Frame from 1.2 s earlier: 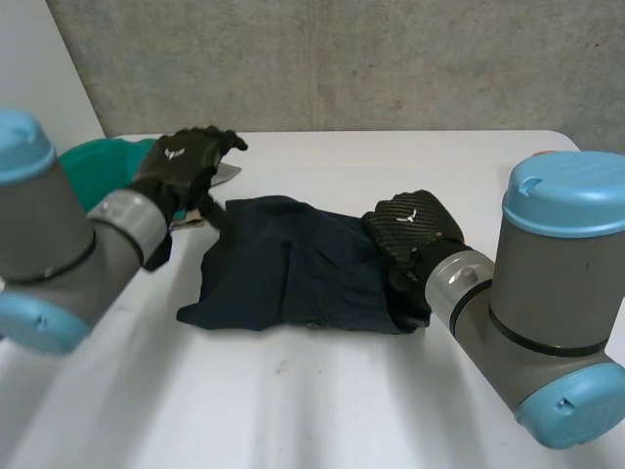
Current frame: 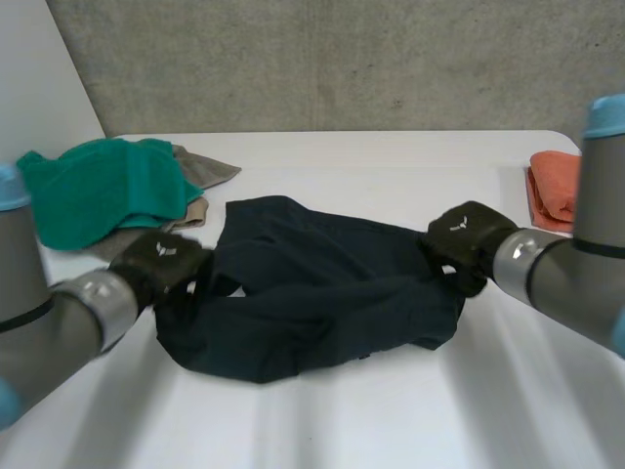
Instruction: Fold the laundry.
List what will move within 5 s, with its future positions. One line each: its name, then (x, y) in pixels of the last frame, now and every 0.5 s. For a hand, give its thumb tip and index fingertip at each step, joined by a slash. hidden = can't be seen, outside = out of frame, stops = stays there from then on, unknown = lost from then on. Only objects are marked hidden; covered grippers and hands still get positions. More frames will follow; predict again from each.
dark navy shorts: (311, 291) (320, 170) (341, 196) (351, 240) (346, 236) (342, 240) (342, 253) (341, 261) (339, 248) (344, 254) (349, 103)
left black robot hand: (193, 306)/(209, 275) (183, 152)/(196, 124) (197, 252)/(217, 214) (214, 294)/(237, 253) (202, 300)/(226, 260) (198, 332)/(224, 284) (210, 360)/(237, 302) (215, 365)/(242, 302) (195, 276)/(218, 232) (206, 228)/(225, 195) (172, 46)/(192, 39)
right black robot hand: (455, 285)/(430, 261) (449, 120)/(428, 97) (462, 210)/(435, 166) (448, 314)/(429, 259) (457, 305)/(438, 259) (472, 300)/(448, 256) (472, 325)/(445, 272) (478, 331)/(449, 275) (509, 262)/(485, 225) (499, 224)/(478, 207) (495, 47)/(476, 42)

